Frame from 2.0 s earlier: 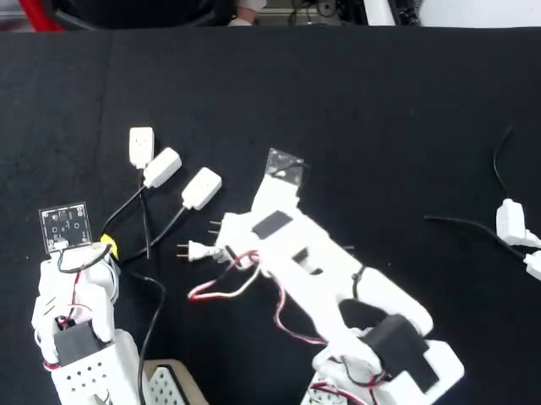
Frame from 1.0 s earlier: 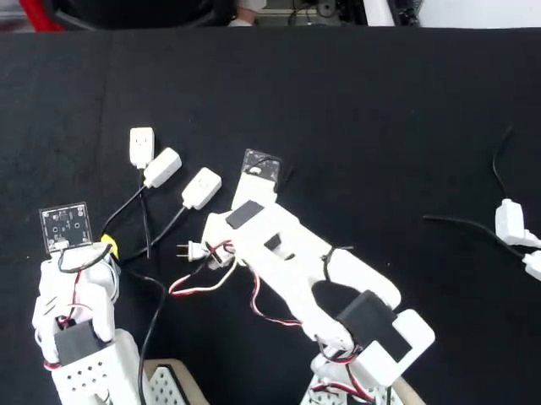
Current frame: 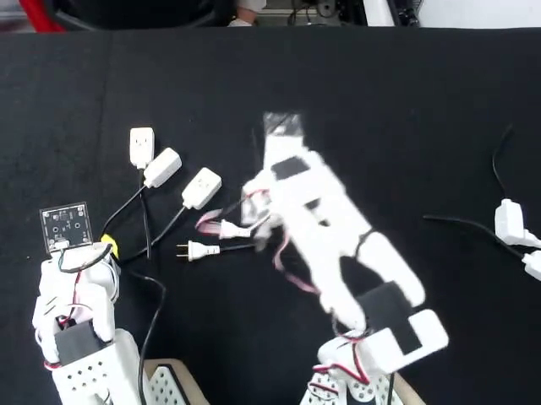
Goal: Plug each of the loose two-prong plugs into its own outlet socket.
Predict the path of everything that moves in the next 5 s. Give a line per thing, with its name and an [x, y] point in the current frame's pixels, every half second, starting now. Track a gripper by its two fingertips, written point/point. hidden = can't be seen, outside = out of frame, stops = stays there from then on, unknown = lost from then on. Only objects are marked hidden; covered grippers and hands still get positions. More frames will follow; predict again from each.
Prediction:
white two-prong plug: hidden [309, 228] [309, 231] [309, 234] [312, 245] [314, 248] [314, 250] hidden [223, 169] [225, 193] [224, 212]
left gripper: [104, 235]/[96, 235] [106, 238]/[99, 238] [108, 239]/[101, 239] [111, 240]/[104, 240] [116, 239]/[109, 238] [116, 239]/[109, 238] [116, 239]/[109, 238] [125, 237]/[118, 236] [165, 234]/[158, 231] [204, 222]/[179, 214] [220, 234]/[194, 217]
right gripper: [261, 246]/[274, 241] [293, 236]/[305, 230] [305, 236]/[317, 229] [304, 238]/[317, 230] [306, 248]/[319, 240] [309, 251]/[321, 244] [310, 247]/[322, 240] [301, 220]/[313, 212] [232, 179]/[242, 172] [213, 195]/[231, 184] [211, 213]/[231, 204]

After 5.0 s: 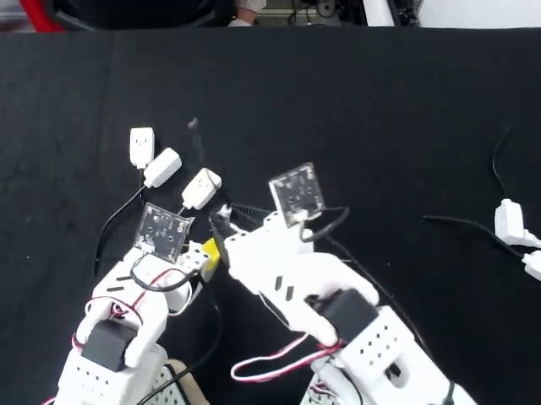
white two-prong plug: [224, 213] [217, 216] [218, 221] [268, 201] hidden hidden hidden hidden hidden hidden hidden
white outlet socket: [162, 167] [162, 167] [162, 167] [162, 167] [162, 167] [162, 167] [161, 172] [173, 179] hidden [165, 258] [161, 261]
left gripper: [221, 235]/[194, 218] [212, 225]/[185, 210] [209, 222]/[184, 208] [160, 209]/[130, 201] [136, 185]/[101, 183] [168, 160]/[137, 156] [171, 174]/[145, 161] [184, 182]/[167, 168] [189, 213]/[173, 200] [175, 277]/[173, 258] [177, 291]/[173, 265]
right gripper: [211, 213]/[231, 205] [207, 216]/[227, 208] [211, 225]/[225, 216] [266, 206]/[277, 196] [311, 195]/[323, 188] [330, 190]/[343, 185] [330, 190]/[343, 185] [330, 190]/[343, 185] [331, 190]/[344, 185] [336, 190]/[349, 185] [336, 190]/[349, 185]

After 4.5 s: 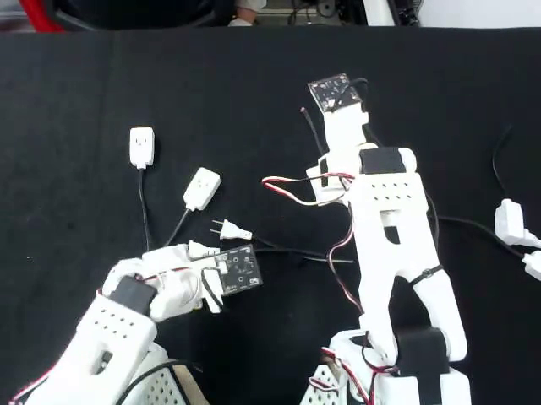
white outlet socket: [166, 257] [161, 261] [157, 264] [152, 267] [210, 281] [207, 281] [205, 284] [206, 285] [206, 286] [214, 284] [249, 271]
left gripper: [175, 276]/[173, 257] [177, 290]/[173, 265] [179, 303]/[172, 272] [182, 317]/[172, 279] [183, 294]/[167, 273] [134, 273]/[123, 269] [124, 272]/[117, 270] stops
right gripper: [336, 190]/[349, 185] [336, 190]/[349, 185] [336, 190]/[349, 185] [336, 190]/[349, 185] [290, 216]/[302, 208] [227, 257]/[239, 249] [219, 269]/[232, 262] [220, 270]/[233, 262] [217, 273]/[231, 266] [226, 272]/[239, 265] [266, 265]/[275, 255]

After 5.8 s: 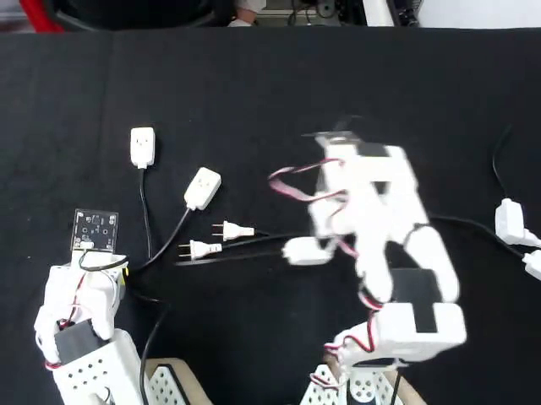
white two-prong plug: [330, 247] [400, 253] hidden hidden hidden hidden [525, 258] stops
white two-prong plug: [234, 230] [234, 230] [234, 230] [234, 230] [234, 230] [234, 230] [234, 230] hidden hidden [286, 193] [285, 191]
white two-prong plug: [201, 250] [201, 250] [201, 250] [201, 250] [201, 250] [201, 250] [201, 250] [201, 241] [199, 234] [239, 226] [270, 215]
white outlet socket: [306, 251] [411, 254] [489, 254] [510, 256] [496, 262] hidden [496, 262] stops
right gripper: [330, 253]/[333, 239] [437, 259]/[444, 246] [513, 262]/[518, 248] [533, 264]/[537, 250] [522, 266]/[530, 250] [485, 222]/[506, 220] [297, 212]/[322, 205] [239, 230]/[255, 216] [231, 237]/[239, 223] [270, 216]/[275, 206] [297, 204]/[301, 187]

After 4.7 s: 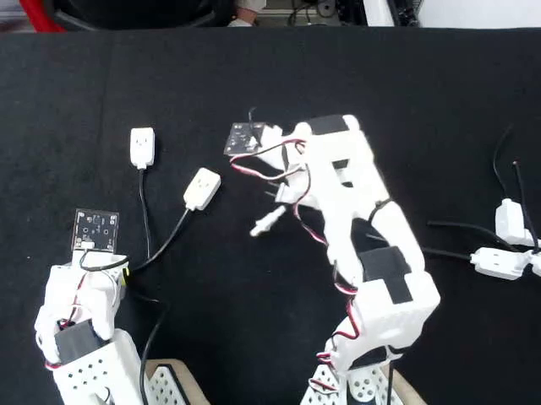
white two-prong plug: [267, 221] [271, 211] [271, 211] [271, 211] [274, 216] [281, 228] [288, 240] [293, 247] [296, 246] stops
right gripper: [293, 206]/[298, 196] [299, 203]/[303, 181] [278, 207]/[301, 192] [258, 207]/[287, 204] [266, 213]/[291, 214] [272, 223]/[296, 223] [279, 234]/[301, 231] [283, 238]/[305, 234] [286, 233]/[307, 230] [287, 229]/[309, 226] [287, 228]/[309, 225]

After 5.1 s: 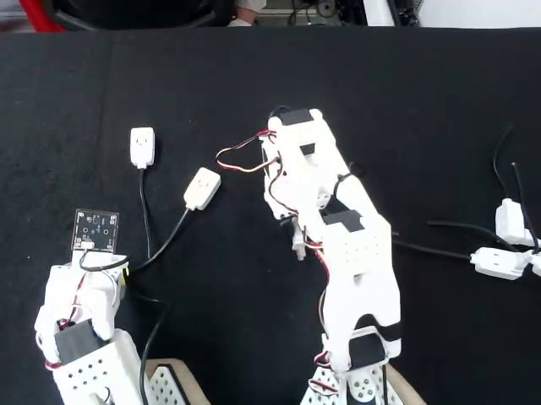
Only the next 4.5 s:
white two-prong plug: [298, 244] [298, 244] [299, 244] [300, 245] [299, 245] [296, 237] [264, 213] [218, 205] [207, 227] [199, 245]
left gripper: [124, 270]/[117, 268] [124, 270]/[117, 268] [124, 270]/[117, 268] [124, 270]/[117, 268] [124, 270]/[117, 268] [124, 270]/[117, 268] [127, 268]/[119, 267] [142, 255]/[128, 253] [169, 227]/[138, 224] [190, 204]/[146, 202]
right gripper: [287, 228]/[309, 225] [287, 228]/[309, 225] [289, 230]/[308, 228] [290, 233]/[308, 230] [291, 235]/[306, 232] [288, 231]/[302, 226] [257, 212]/[270, 206] [211, 208]/[223, 198] [199, 232]/[211, 219] [189, 251]/[201, 235]

